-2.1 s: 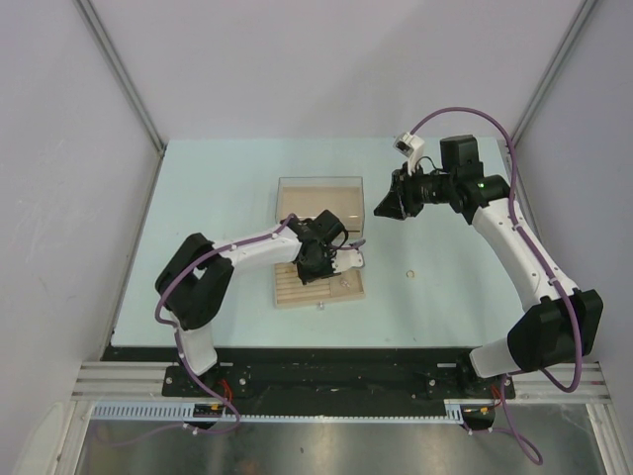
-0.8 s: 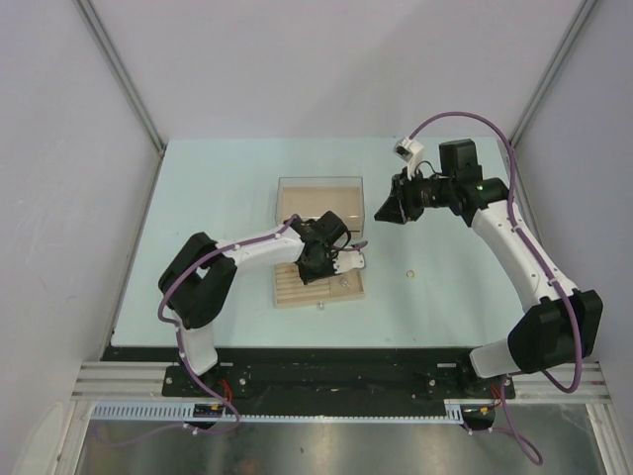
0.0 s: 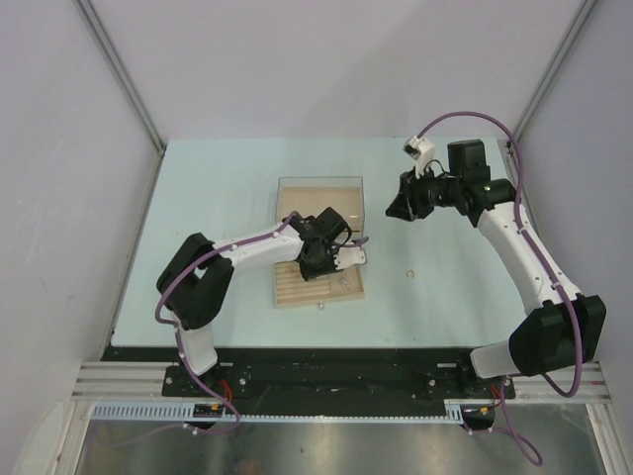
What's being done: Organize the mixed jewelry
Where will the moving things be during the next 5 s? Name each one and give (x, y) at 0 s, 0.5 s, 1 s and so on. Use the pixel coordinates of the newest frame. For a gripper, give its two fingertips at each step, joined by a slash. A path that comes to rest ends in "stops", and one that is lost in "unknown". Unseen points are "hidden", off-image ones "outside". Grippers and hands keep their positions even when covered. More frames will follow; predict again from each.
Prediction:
small gold ring: (410, 274) (410, 274) (410, 274) (410, 274) (410, 274) (410, 274) (410, 274) (410, 274) (408, 271) (393, 243) (369, 205)
robot's left gripper: (313, 272)/(314, 277) (313, 262)/(315, 269) (309, 234)/(313, 244) (311, 238)/(317, 250) (312, 238)/(317, 250) (311, 240)/(316, 252) (311, 240)/(316, 252) (310, 241)/(316, 253) (306, 243)/(312, 256) (320, 235)/(327, 247) (339, 208)/(347, 217)
robot's right gripper: (387, 212)/(393, 208) (394, 218)/(402, 213) (406, 260)/(414, 254) (415, 269)/(423, 264) (410, 270)/(418, 265) (409, 272)/(416, 266) (410, 273)/(416, 268) (410, 273)/(414, 270) (412, 271)/(412, 271) (393, 236)/(393, 236) (370, 198)/(370, 198)

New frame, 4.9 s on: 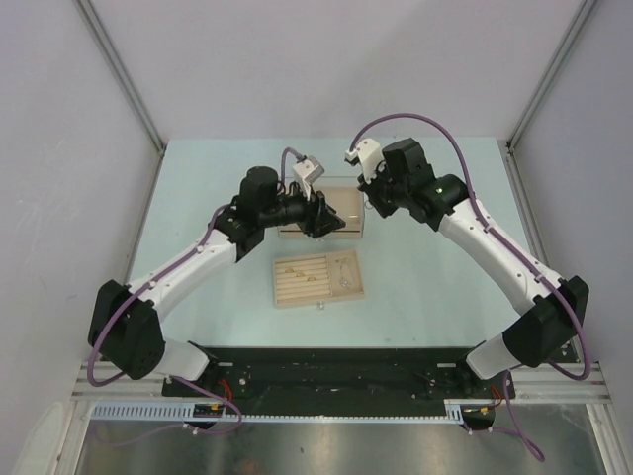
small gold ring: (369, 205) hidden hidden hidden hidden hidden hidden (356, 209) stops
robot's left gripper: (336, 213)/(345, 222) (345, 203)/(354, 208) (348, 204)/(356, 207) (351, 204)/(357, 207) (354, 204)/(357, 206) (357, 206)/(358, 206) (358, 205)/(358, 205) (353, 206)/(353, 206) stops
robot's right gripper: (371, 201)/(371, 201) (362, 204)/(362, 204) (362, 204)/(362, 204) (361, 204)/(361, 204) (361, 204)/(361, 204) (361, 204)/(361, 204) (359, 207)/(363, 203) (377, 195)/(387, 187) (366, 203)/(372, 194) (359, 207)/(363, 199) (354, 209)/(357, 204)

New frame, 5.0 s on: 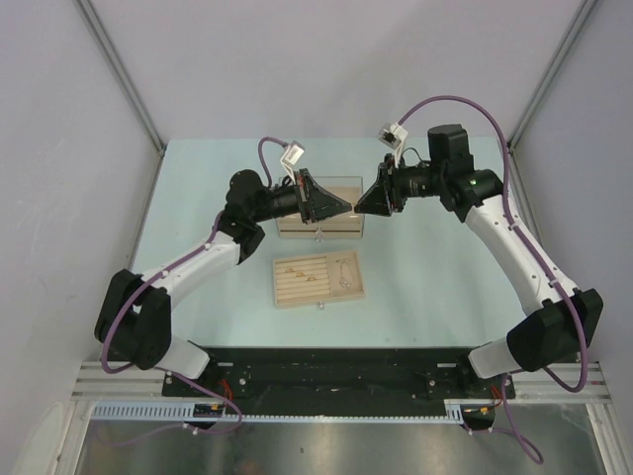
robot's left gripper: (351, 206)/(351, 206) (351, 206)/(351, 206) (351, 207)/(351, 207) (351, 207)/(351, 207) (345, 205)/(350, 212) (264, 175)/(277, 174) (239, 190)/(254, 187) (241, 194)/(255, 194) (242, 199)/(256, 198) stops
robot's right gripper: (354, 209)/(357, 204) (353, 209)/(354, 207) (353, 209)/(355, 207) (354, 208)/(355, 207) (356, 208)/(356, 208) (331, 243)/(331, 243) (328, 262)/(328, 262) (321, 271)/(321, 271) (321, 275)/(321, 275) stops

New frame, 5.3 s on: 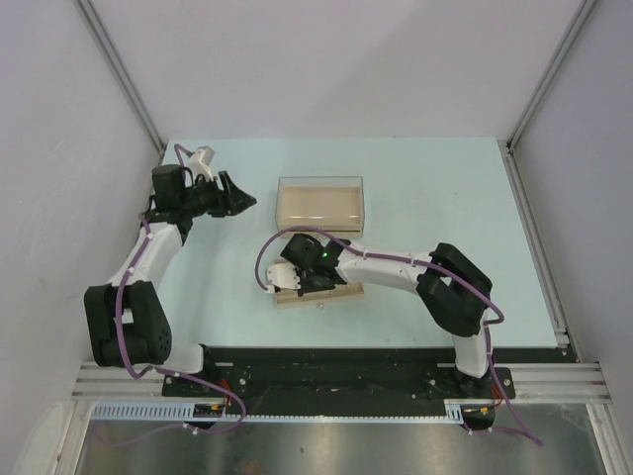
robot's right gripper: (322, 279)/(322, 279) (322, 281)/(322, 281) (322, 282)/(322, 282) (323, 283)/(322, 277) (323, 282)/(322, 270) (325, 281)/(324, 264) (337, 287)/(338, 270) (335, 299)/(335, 284) (334, 303)/(334, 289) (335, 302)/(335, 291) (335, 298)/(335, 298)

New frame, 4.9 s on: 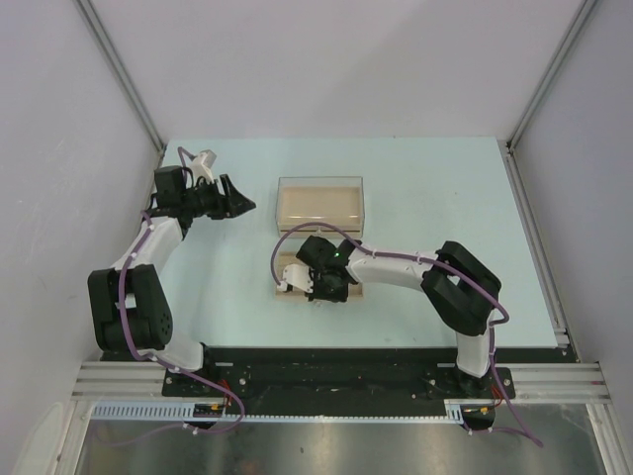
beige jewelry drawer tray: (319, 275) (319, 278) (319, 272) (320, 261) (320, 252) (319, 247) (317, 245) stops
robot's left gripper: (240, 205)/(254, 204) (240, 203)/(254, 202) (239, 199)/(253, 197) (239, 196)/(253, 195) (239, 197)/(253, 195) (239, 193)/(253, 192) (256, 140)/(275, 140) (286, 142)/(308, 145) (293, 153)/(315, 158) (305, 163)/(327, 170) (306, 166)/(327, 174)
robot's right gripper: (335, 299)/(335, 298) (334, 299)/(334, 299) (334, 298)/(334, 298) (335, 286)/(335, 286) (335, 275)/(335, 275) (333, 271)/(333, 271) (331, 269)/(331, 269) (333, 267)/(333, 267) (336, 264)/(336, 264) stops

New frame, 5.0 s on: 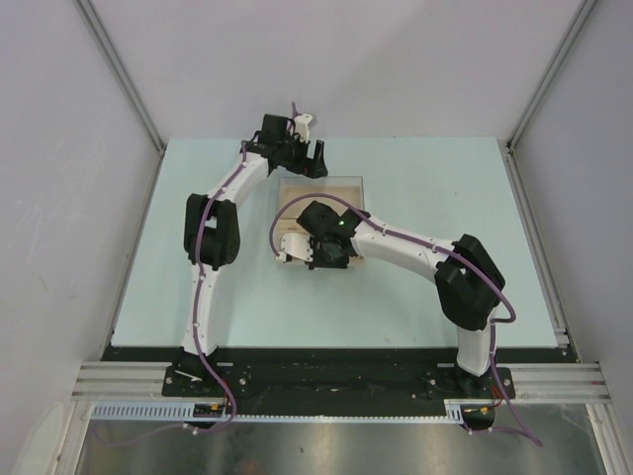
beige jewelry drawer tray: (319, 240) (319, 241) (318, 242) (318, 237) (318, 233) (319, 231) (321, 227) (323, 223) stops
robot's right gripper: (335, 262)/(335, 262) (334, 264)/(334, 264) (334, 263)/(334, 263) (335, 260)/(335, 260) (331, 256)/(331, 256) (334, 252)/(334, 252) (338, 248)/(338, 248) (338, 243)/(338, 243) (341, 233)/(342, 226) stops

